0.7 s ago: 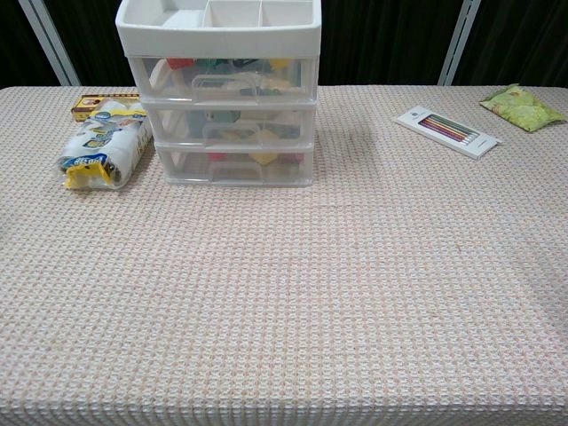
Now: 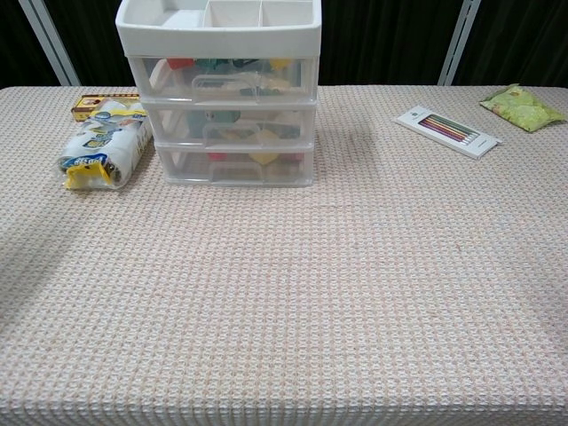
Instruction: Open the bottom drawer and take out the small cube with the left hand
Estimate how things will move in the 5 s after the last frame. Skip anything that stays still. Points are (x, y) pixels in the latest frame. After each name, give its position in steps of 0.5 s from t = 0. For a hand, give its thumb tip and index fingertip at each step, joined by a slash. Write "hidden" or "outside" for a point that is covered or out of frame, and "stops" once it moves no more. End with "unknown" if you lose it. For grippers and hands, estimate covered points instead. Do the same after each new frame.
clear plastic drawer: (234, 117) (234, 117) (234, 117) (234, 117) (234, 117) (234, 117) (232, 122) (231, 129) (231, 130) (231, 130) (230, 137)
small teal cube: (223, 116) (223, 116) (223, 116) (223, 116) (223, 116) (223, 116) (222, 120) (222, 125) (222, 127) (222, 127) (219, 135)
left robot hand: outside (149, 164)/(174, 143) (240, 161)/(242, 145) (251, 148)/(246, 141) (243, 134)/(237, 130) (236, 130)/(240, 127) (227, 140)/(241, 137) (234, 172)/(236, 164) (231, 177)/(249, 145) (223, 176)/(250, 116) (217, 183)/(239, 137)

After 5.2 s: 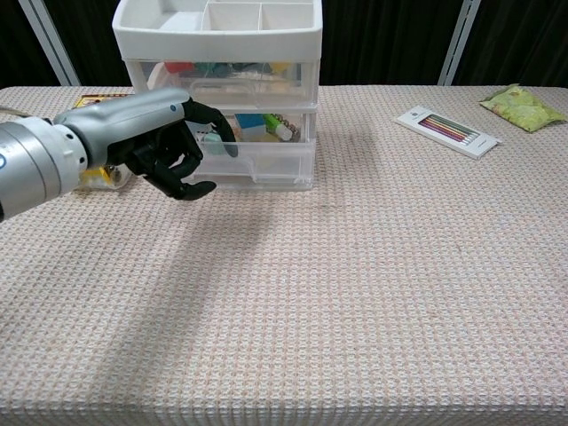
clear plastic drawer: (229, 142) (225, 162) (224, 166) stops
small teal cube: (217, 140) (213, 162) (213, 166) (213, 166) (214, 168) (214, 166) (213, 149) (264, 151) (321, 265) (349, 278) (359, 283)
left robot hand: (215, 185)/(234, 155) (205, 219)/(229, 186) (209, 208)/(247, 146) (207, 139)/(236, 109) (211, 166)/(240, 140) (212, 178)/(236, 156) (211, 163)/(228, 142) (257, 174)/(287, 144) (309, 286)/(343, 266) (186, 153)/(224, 81) outside

